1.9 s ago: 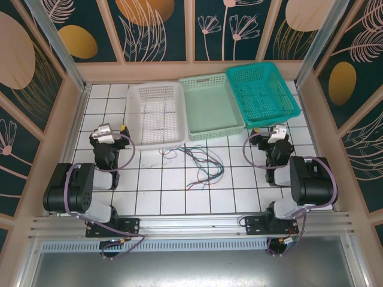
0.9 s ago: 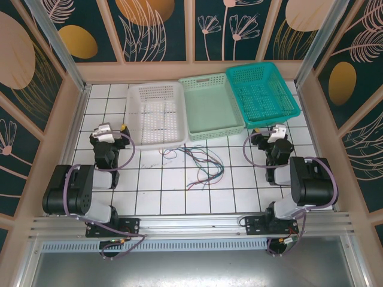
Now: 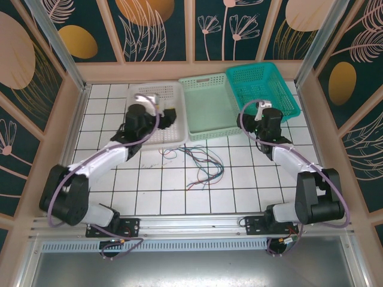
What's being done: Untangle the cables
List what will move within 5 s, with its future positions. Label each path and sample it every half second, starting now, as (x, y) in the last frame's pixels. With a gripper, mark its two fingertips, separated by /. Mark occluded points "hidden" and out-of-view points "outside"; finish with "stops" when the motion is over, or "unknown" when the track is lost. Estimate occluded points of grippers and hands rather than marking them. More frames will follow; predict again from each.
white plastic basket: (156, 115) (154, 114) (152, 112) (146, 111) stops
red cable: (203, 165) (205, 166) (207, 167) (208, 167) (208, 167) (208, 167) (208, 167) (208, 167) (209, 168) stops
robot's left gripper: (159, 107)/(173, 109) (181, 121)/(194, 124) (175, 119)/(185, 120) (161, 115)/(173, 115) (162, 119)/(176, 119) (168, 126)/(182, 130) (199, 154)/(205, 161) (205, 170)/(208, 175) (188, 159)/(197, 165) (182, 149)/(192, 154) (191, 144)/(200, 148)
robot's right gripper: (242, 115)/(256, 117) (239, 122)/(254, 125) (241, 124)/(256, 127) (237, 128)/(250, 131) (231, 125)/(243, 128) (225, 127)/(238, 129) (232, 140)/(243, 143) (217, 153)/(227, 153) (207, 158)/(217, 155) (213, 155)/(214, 155) (216, 148)/(216, 148)

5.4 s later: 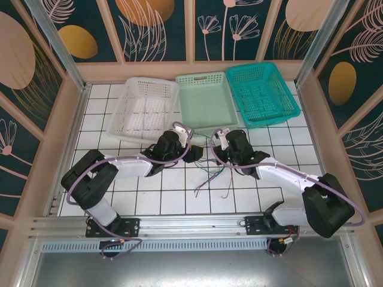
green cable: (210, 155) (211, 155) (209, 156) (207, 156) (205, 154) (208, 152) (217, 150) (226, 148) (229, 146) stops
blue cable: (206, 164) (206, 164) (204, 163) (201, 162) (199, 161) (201, 161) (207, 159) (213, 157) (215, 156) (211, 157) (207, 157)
red cable: (212, 165) (212, 165) (212, 164) (211, 163) (211, 163) (213, 164) (219, 164) (224, 165) (226, 166) (224, 168) (222, 167)
red cable: (202, 166) (202, 166) (200, 165) (197, 165) (196, 164) (198, 163) (203, 162) (209, 161) (211, 161) (206, 162) (202, 161)
blue cable: (198, 162) (198, 162) (197, 162) (195, 163) (194, 163) (196, 162) (201, 162) (207, 161) (208, 160) (204, 161) (201, 161)
green cable: (203, 166) (203, 166) (202, 166) (199, 165) (197, 165) (199, 164) (205, 162) (210, 160) (211, 159) (207, 160) (203, 159)
robot's left gripper: (193, 145)/(202, 149) (185, 137)/(194, 135) (194, 140)/(201, 137) (200, 135)/(201, 135) (203, 131)/(203, 131) (207, 133)/(209, 133) (202, 141)/(211, 144) (211, 152)/(214, 153) (205, 156)/(207, 156) (211, 144)/(219, 150) (216, 157)/(222, 164)
robot's right gripper: (215, 149)/(215, 149) (216, 151)/(216, 151) (212, 149)/(212, 149) (209, 151)/(211, 151) (206, 153)/(218, 147) (210, 146)/(211, 146) (218, 139)/(219, 139) (224, 136)/(224, 136) (238, 136)/(239, 136) (227, 140)/(227, 140) (226, 138)/(226, 138)

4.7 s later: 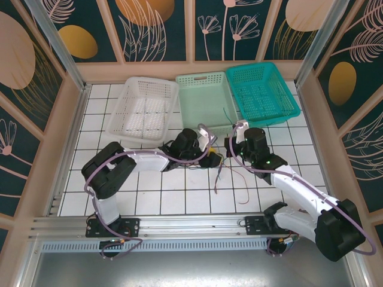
green cable: (226, 142) (229, 144) (233, 145) (247, 147) (254, 141) (241, 139) (229, 133) (220, 122) (210, 111) (200, 100) (200, 102)
blue cable: (209, 157) (206, 157) (203, 156) (202, 155) stops
red cable: (223, 169) (221, 165) (219, 162) stops
red cable: (204, 163) (201, 161) (198, 159) (194, 157) stops
blue cable: (202, 161) (200, 160) (197, 160) stops
green cable: (205, 160) (202, 159) (199, 157) (196, 155) stops
robot's left gripper: (216, 152)/(222, 158) (219, 158)/(221, 159) (214, 158)/(215, 158) (212, 156)/(212, 157) (209, 154)/(212, 156) (196, 138)/(212, 147) (179, 125)/(198, 137) (144, 125)/(168, 126) (139, 122)/(164, 127) (181, 112)/(198, 127) (183, 116)/(197, 129)
robot's right gripper: (226, 139)/(226, 139) (225, 137)/(226, 137) (243, 132)/(243, 132) (266, 127)/(267, 127) (270, 123)/(271, 123) (253, 122)/(253, 122) (239, 114)/(240, 114) (236, 110)/(237, 110) (205, 97)/(206, 97) (194, 101)/(194, 101) (194, 101)/(195, 101)

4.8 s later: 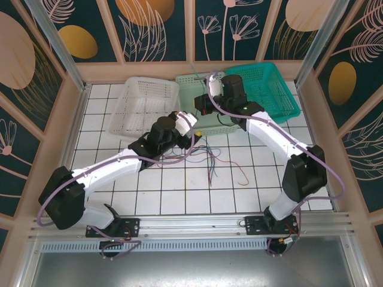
green cable: (199, 102) (200, 103) (186, 108) (172, 105) (158, 102) (152, 105) (150, 111) (146, 112) stops
robot's left gripper: (183, 116)/(198, 131) (185, 116)/(195, 123) (183, 115)/(184, 116) (150, 99)/(150, 99) (152, 99)/(152, 99) (149, 106)/(151, 106) (142, 106)/(150, 106) (139, 102)/(153, 102) (159, 113)/(177, 117) (162, 123)/(179, 126) (163, 124)/(180, 128)
robot's right gripper: (194, 101)/(194, 101) (195, 105)/(195, 105) (200, 104)/(212, 103) (215, 109)/(228, 110) (219, 116)/(232, 117) (223, 120)/(236, 121) (225, 119)/(238, 121) (227, 124)/(240, 126) (216, 143)/(226, 143) (217, 149)/(225, 149) (218, 153)/(225, 152)

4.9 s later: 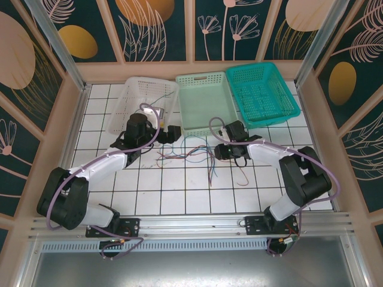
blue cable: (200, 154) (200, 154) (202, 150) (209, 143) (216, 135) (223, 130) (224, 133) (217, 135) (214, 136) (215, 132) (219, 119)
red cable: (217, 161) (217, 161) (217, 160) (218, 158) (219, 156) (222, 157) (224, 161) (211, 160) (197, 156) stops
red cable: (194, 157) (194, 157) (195, 156) (196, 154) (198, 151) (212, 153) (226, 157) (224, 157) (223, 155) (223, 155) (225, 152)
blue cable: (195, 158) (195, 158) (196, 157) (199, 152) (201, 148) (212, 149) (221, 152) (221, 152) (223, 153) (226, 154) (230, 155)
green cable: (196, 155) (196, 155) (196, 155) (198, 152) (200, 150) (212, 152) (224, 157) (222, 158) (221, 156) (222, 155) (223, 152)
robot's left gripper: (163, 124)/(180, 128) (164, 124)/(180, 128) (164, 124)/(180, 128) (165, 125)/(181, 128) (169, 127)/(185, 131) (172, 128)/(188, 132) (180, 127)/(194, 132) (197, 122)/(207, 130) (196, 122)/(205, 131) (196, 120)/(205, 130) (192, 119)/(203, 129)
robot's right gripper: (218, 153)/(224, 152) (217, 151)/(224, 150) (219, 149)/(219, 149) (225, 133)/(225, 133) (229, 125)/(230, 125) (234, 111)/(234, 111) (230, 113)/(230, 113) (218, 124)/(218, 124) (218, 124)/(218, 124) (218, 124)/(218, 124) (227, 95)/(228, 95)

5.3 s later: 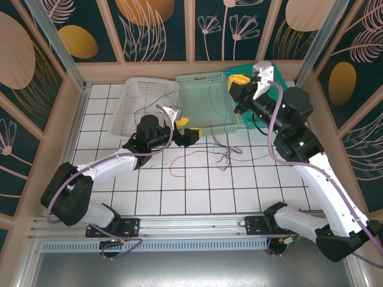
blue cable: (223, 109) (219, 108) (215, 108) (218, 107) (225, 106) (232, 106) (235, 101) (240, 97) (235, 93) (227, 99) (216, 96)
red cable: (226, 149) (225, 150) (225, 151) (224, 152) (224, 151) (224, 151) (224, 154) (220, 162) stops
green cable: (224, 149) (222, 151) (221, 152) (220, 152) (220, 152) (220, 152) (219, 155) (217, 162) stops
robot's left gripper: (188, 120)/(201, 129) (200, 129)/(209, 140) (219, 149)/(228, 158) (219, 153)/(228, 160) (212, 159)/(222, 166) (208, 155)/(218, 163) (203, 152)/(214, 161) (203, 150)/(214, 159) (194, 140)/(211, 149) (175, 135)/(195, 141) (167, 136)/(188, 141)
robot's right gripper: (230, 78)/(230, 78) (222, 81)/(222, 80) (220, 82)/(220, 82) (223, 78)/(224, 78) (242, 65)/(242, 65) (244, 67)/(244, 67) (250, 65)/(250, 65) (255, 63)/(255, 63) (255, 65)/(255, 65) (233, 64)/(233, 64) (224, 60)/(224, 60)

